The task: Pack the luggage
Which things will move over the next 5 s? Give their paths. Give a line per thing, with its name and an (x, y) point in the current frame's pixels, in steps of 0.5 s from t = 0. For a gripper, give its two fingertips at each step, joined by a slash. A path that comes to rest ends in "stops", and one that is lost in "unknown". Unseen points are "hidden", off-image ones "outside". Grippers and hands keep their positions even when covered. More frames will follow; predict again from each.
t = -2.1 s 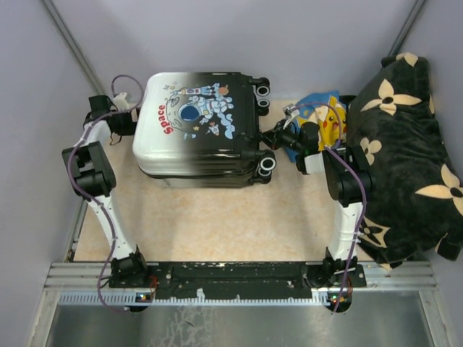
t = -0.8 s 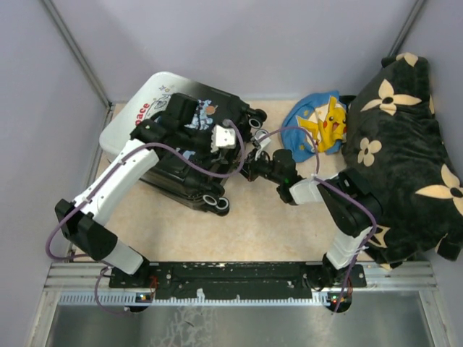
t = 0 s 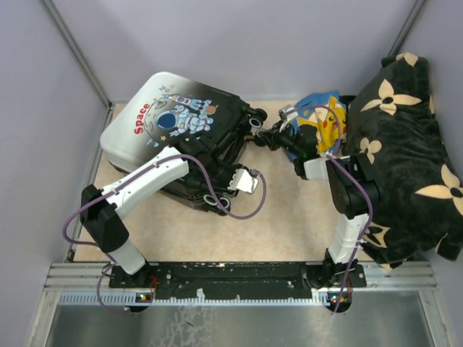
black and white space-print suitcase: (181, 140) (181, 140) (181, 140) (181, 140) (181, 140) (189, 136) (194, 136) stops
robot's left gripper: (236, 187)/(231, 197) (234, 185)/(226, 200) (197, 136)/(204, 157) (92, 147)/(105, 144) (112, 180)/(120, 174) (129, 166)/(135, 162) (131, 156)/(141, 152) (120, 155)/(134, 150) (118, 153)/(133, 148) (118, 156)/(132, 150) (123, 156)/(135, 149)
robot's right gripper: (260, 133)/(260, 133) (272, 119)/(280, 115) (276, 122)/(288, 114) (275, 101)/(287, 97) (254, 128)/(262, 128) (258, 145)/(265, 144) (267, 160)/(280, 159) (292, 151)/(311, 149) (263, 148)/(282, 138) (260, 152)/(275, 143) (262, 145)/(271, 138)

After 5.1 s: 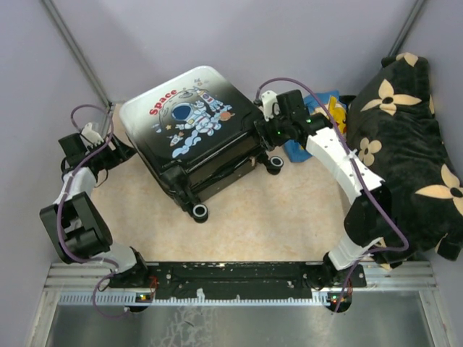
robot's left gripper: (124, 156)/(137, 149) (132, 155)/(144, 149) (133, 155)/(145, 150) (133, 155)/(145, 150) (129, 153)/(144, 149) (121, 138)/(139, 140) (119, 123)/(137, 129) (141, 117)/(155, 129) (222, 142)/(223, 157) (231, 184)/(228, 193) (220, 187)/(218, 193)
robot's right gripper: (264, 143)/(274, 136) (271, 145)/(280, 138) (271, 139)/(281, 133) (279, 144)/(299, 133) (272, 170)/(290, 160) (264, 167)/(275, 159) (255, 156)/(262, 151) (256, 156)/(256, 156) (264, 152)/(264, 152) (266, 151)/(266, 151) (274, 145)/(274, 145)

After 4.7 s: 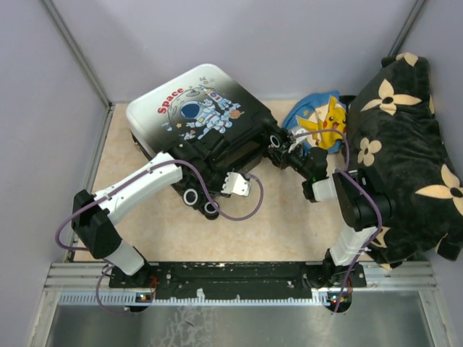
black and white space-print suitcase: (202, 134) (201, 134) (200, 134) (199, 135) (197, 137) (195, 139) (195, 135) (194, 131) (187, 127) (180, 123) (179, 122)
robot's left gripper: (223, 188)/(220, 195) (218, 188)/(216, 193) (218, 189)/(216, 193) (224, 183)/(221, 193) (171, 109)/(184, 122) (121, 120)/(136, 120) (141, 106)/(150, 109) (152, 89)/(166, 96) (158, 130)/(173, 143) (174, 173)/(187, 185) (185, 170)/(194, 177)
robot's right gripper: (271, 148)/(271, 148) (278, 136)/(278, 136) (274, 127)/(274, 127) (266, 123)/(266, 123) (265, 129)/(265, 129) (262, 146)/(262, 146) (251, 168)/(251, 168) (244, 171)/(244, 171) (226, 170)/(226, 170) (215, 168)/(215, 168) (214, 167)/(214, 167)

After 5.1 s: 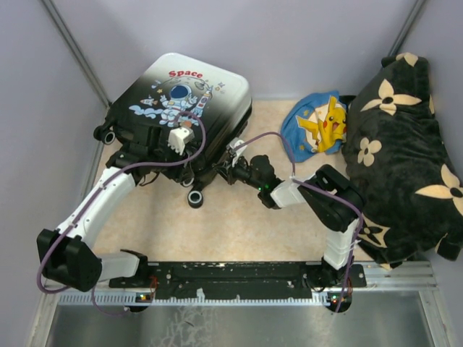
black and white space-print suitcase: (179, 121) (179, 121) (182, 125) (191, 129) (198, 132) (198, 132) (197, 132) (195, 133) (193, 138) (202, 136) (203, 134)
robot's left gripper: (185, 168)/(193, 175) (185, 170)/(192, 179) (182, 173)/(188, 186) (168, 178)/(172, 192) (152, 183)/(156, 195) (152, 182)/(155, 194) (150, 172)/(157, 186) (130, 135)/(144, 144) (136, 128)/(147, 128) (161, 102)/(171, 106) (113, 118)/(131, 114)
robot's right gripper: (215, 166)/(215, 166) (231, 150)/(231, 150) (248, 138)/(248, 138) (260, 156)/(260, 156) (277, 150)/(277, 150) (276, 135)/(276, 135) (267, 132)/(267, 132) (266, 138)/(266, 138) (257, 160)/(257, 160) (255, 177)/(255, 177) (252, 176)/(252, 176)

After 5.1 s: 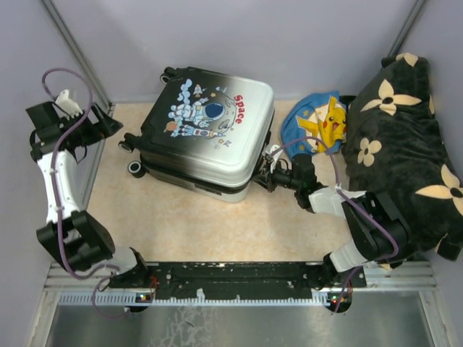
robot's left gripper: (104, 131)/(122, 123) (118, 156)/(130, 140) (122, 143)/(127, 125) (130, 132)/(130, 119) (127, 133)/(129, 122) (126, 135)/(131, 125) (129, 135)/(135, 125) (133, 123)/(143, 118) (136, 121)/(145, 117) (137, 120)/(145, 116) (138, 115)/(145, 114)
robot's right gripper: (250, 177)/(250, 177) (243, 179)/(243, 179) (239, 180)/(239, 180) (238, 180)/(238, 180) (240, 178)/(240, 178) (262, 141)/(262, 141) (262, 133)/(262, 133) (259, 146)/(259, 146) (264, 154)/(264, 154) (272, 137)/(272, 137) (278, 128)/(278, 128)

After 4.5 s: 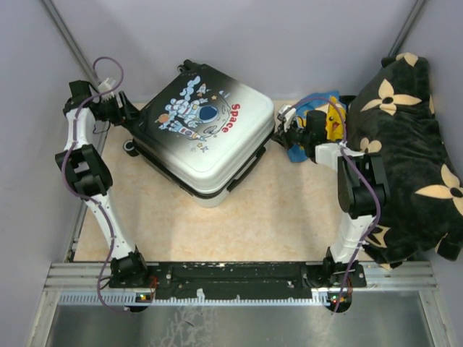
black and white space-print suitcase: (200, 134) (200, 131) (200, 131) (200, 131) (200, 131) (192, 130) (188, 129) stops
robot's left gripper: (137, 120)/(145, 116) (138, 115)/(145, 114) (119, 102)/(137, 106) (198, 89)/(212, 109) (239, 124)/(246, 146) (211, 132)/(217, 150) (221, 144)/(226, 157) (234, 164)/(239, 182) (228, 174)/(236, 191) (227, 171)/(232, 180) (223, 177)/(223, 177)
robot's right gripper: (272, 136)/(272, 136) (277, 128)/(277, 128) (274, 129)/(274, 129) (272, 131)/(272, 131) (270, 142)/(270, 142) (253, 154)/(253, 154) (247, 157)/(247, 157) (248, 157)/(248, 157) (248, 157)/(248, 157) (249, 156)/(249, 156) (252, 154)/(252, 154)

